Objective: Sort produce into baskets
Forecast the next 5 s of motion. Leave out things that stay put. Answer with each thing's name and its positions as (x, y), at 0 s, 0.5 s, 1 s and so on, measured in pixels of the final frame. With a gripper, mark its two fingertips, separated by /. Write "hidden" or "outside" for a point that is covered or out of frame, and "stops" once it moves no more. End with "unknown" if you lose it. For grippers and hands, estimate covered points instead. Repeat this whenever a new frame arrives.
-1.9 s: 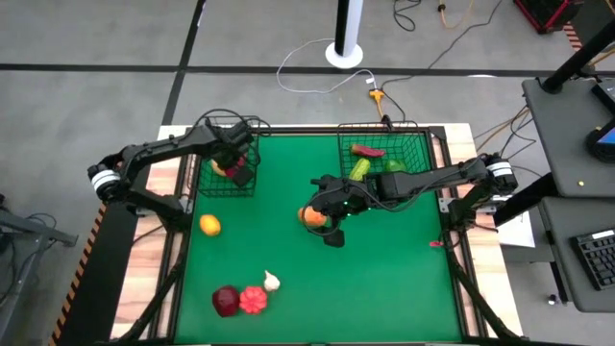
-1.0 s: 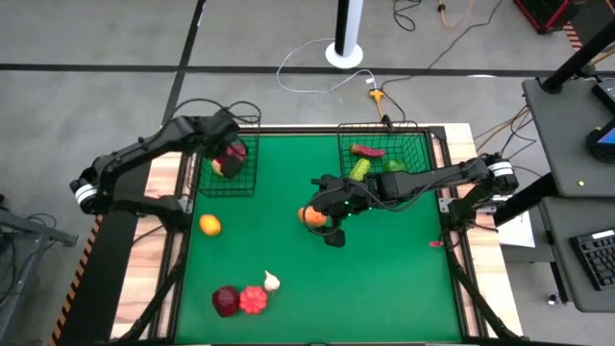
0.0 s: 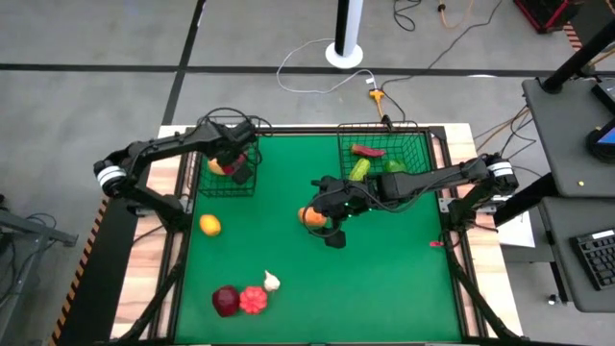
red pomegranate: (230, 167) (230, 170) (234, 178) stops
orange-brown potato: (312, 216) (312, 216) (312, 216) (312, 216) (312, 216) (312, 216) (311, 215) (324, 190) (368, 157) (393, 152) (398, 154)
robot's left gripper: (225, 156)/(238, 170) (222, 154)/(236, 169) (228, 159)/(243, 173) (243, 181)/(256, 201) (252, 195)/(265, 216) (254, 198)/(267, 218) stops
robot's right gripper: (310, 231)/(309, 206) (310, 231)/(309, 207) (310, 231)/(310, 206) (307, 228)/(309, 205) (308, 224)/(311, 202) (308, 225)/(311, 206) (307, 224)/(309, 210) (317, 206)/(320, 190) (363, 152)/(376, 143) (386, 149)/(399, 142) (388, 151)/(401, 144)

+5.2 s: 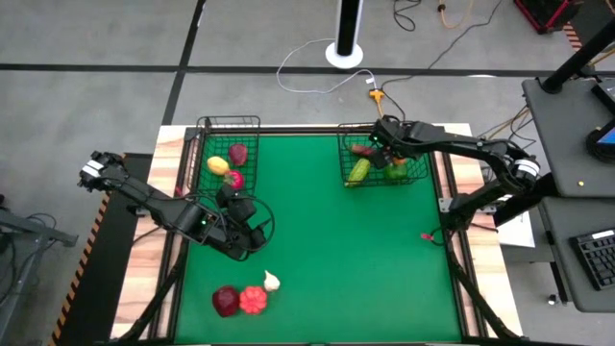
white garlic bulb: (271, 282) (271, 282) (271, 282) hidden hidden hidden hidden hidden hidden hidden (302, 249)
robot's left gripper: (257, 198)/(270, 218) (257, 198)/(270, 218) (259, 214)/(269, 235) (262, 234)/(268, 257) (271, 255)/(274, 279) (276, 265)/(280, 290) (270, 269)/(276, 292) (270, 269)/(275, 290) (273, 272)/(275, 282) (287, 256)/(288, 266) (305, 250)/(306, 261)
robot's right gripper: (388, 151)/(402, 144) (386, 150)/(403, 143) (382, 151)/(399, 143) (367, 171)/(380, 159) (360, 191)/(371, 176) (360, 192)/(370, 176) (360, 193)/(370, 178) (361, 196)/(371, 181) (361, 196)/(371, 181) (359, 201)/(368, 185) (342, 236)/(344, 215)

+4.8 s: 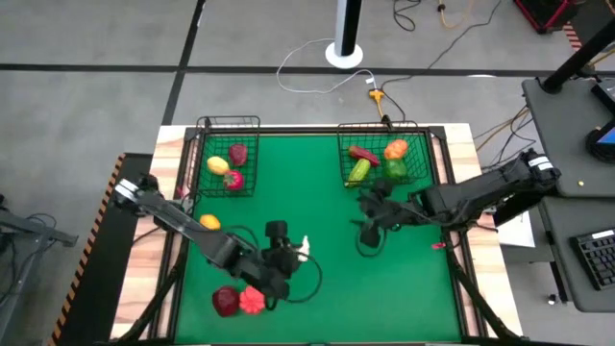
white garlic bulb: (302, 251) (303, 247) (305, 241) (308, 240) (314, 227) (321, 210) (327, 193) hidden hidden hidden (362, 143)
robot's left gripper: (302, 248)/(302, 259) (304, 246)/(305, 258) (306, 238)/(307, 248) (309, 236)/(311, 246) (309, 234)/(311, 244) (306, 229)/(310, 247) (289, 218)/(294, 240) (278, 216)/(287, 236) (278, 217)/(287, 238) (274, 217)/(284, 238) (248, 220)/(262, 237)
robot's right gripper: (350, 218)/(355, 200) (339, 251)/(337, 228) (320, 251)/(320, 229) (308, 247)/(309, 228) (307, 245)/(308, 233) (308, 241)/(309, 230) (321, 203)/(326, 194) (365, 159)/(373, 154) (384, 152)/(394, 148) (382, 152)/(395, 146) (378, 154)/(394, 145)

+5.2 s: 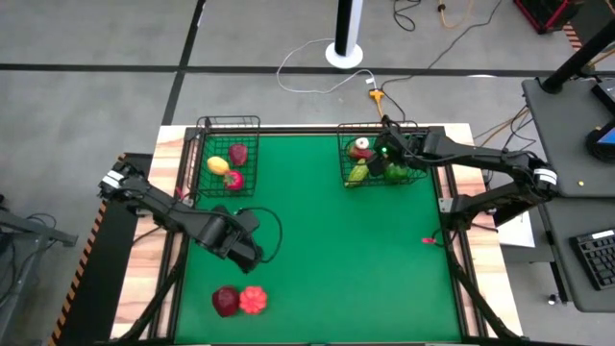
yellow-orange lemon: hidden (209, 225) (209, 225) (209, 225) (209, 225) (209, 225) (209, 225) (209, 225) hidden hidden (253, 227)
robot's left gripper: (237, 228)/(250, 245) (221, 231)/(225, 253) (216, 226)/(221, 247) (208, 229)/(208, 248) (210, 228)/(208, 245) (206, 224)/(203, 241) (209, 220)/(206, 237) (211, 221)/(209, 238) (215, 227)/(215, 241) (230, 229)/(230, 244) (253, 219)/(255, 235)
robot's right gripper: (376, 154)/(392, 146) (366, 162)/(381, 151) (324, 194)/(332, 178) (303, 210)/(308, 191) (303, 211)/(308, 191) (305, 211)/(310, 192) (307, 212)/(311, 192) (307, 213)/(311, 193) (309, 216)/(312, 196) (312, 218)/(315, 199) (312, 235)/(312, 214)

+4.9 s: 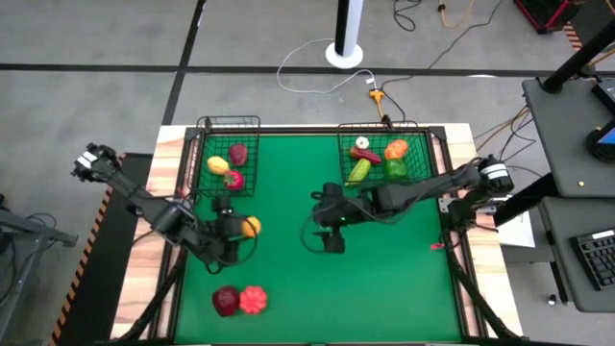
yellow-orange lemon: (250, 227) (267, 226) (261, 169) (244, 140) (230, 140) stops
robot's left gripper: (250, 220)/(251, 236) (266, 218)/(268, 234) (258, 166)/(268, 179) (241, 137)/(251, 144) (224, 139)/(235, 145) (215, 140)/(226, 147) (211, 138)/(226, 148) (240, 161)/(251, 172) (250, 222)/(253, 238) (248, 254)/(252, 274) (233, 279)/(233, 296)
robot's right gripper: (312, 231)/(312, 210) (315, 237)/(315, 216) (319, 233)/(318, 210) (320, 233)/(319, 211) (320, 232)/(319, 211) (320, 232)/(319, 211) (320, 232)/(319, 211) (320, 233)/(320, 212) (324, 246)/(323, 224) (326, 256)/(326, 235) (309, 275)/(315, 258)

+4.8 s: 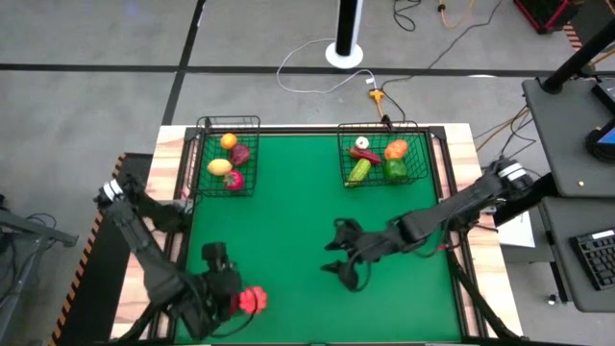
red ribbed pumpkin: (253, 300) (253, 300) (253, 300) (253, 300) (253, 300) (254, 298) (253, 299) (252, 299) (252, 297) (251, 296) (262, 287)
robot's left gripper: (238, 265)/(240, 283) (230, 293)/(227, 308) (231, 293)/(230, 304) (233, 289)/(232, 299) (236, 290)/(234, 300) (236, 290)/(235, 300) (239, 293)/(238, 303) (240, 293)/(239, 303) (241, 293)/(240, 302) (241, 292)/(240, 302) (239, 286)/(239, 296)
robot's right gripper: (322, 266)/(325, 248) (289, 293)/(292, 273) (264, 313)/(263, 290) (259, 309)/(259, 285) (258, 310)/(260, 284) (258, 309)/(259, 283) (257, 314)/(258, 287) (259, 311)/(260, 285) (256, 309)/(255, 284) (256, 306)/(255, 288) (266, 297)/(265, 280)

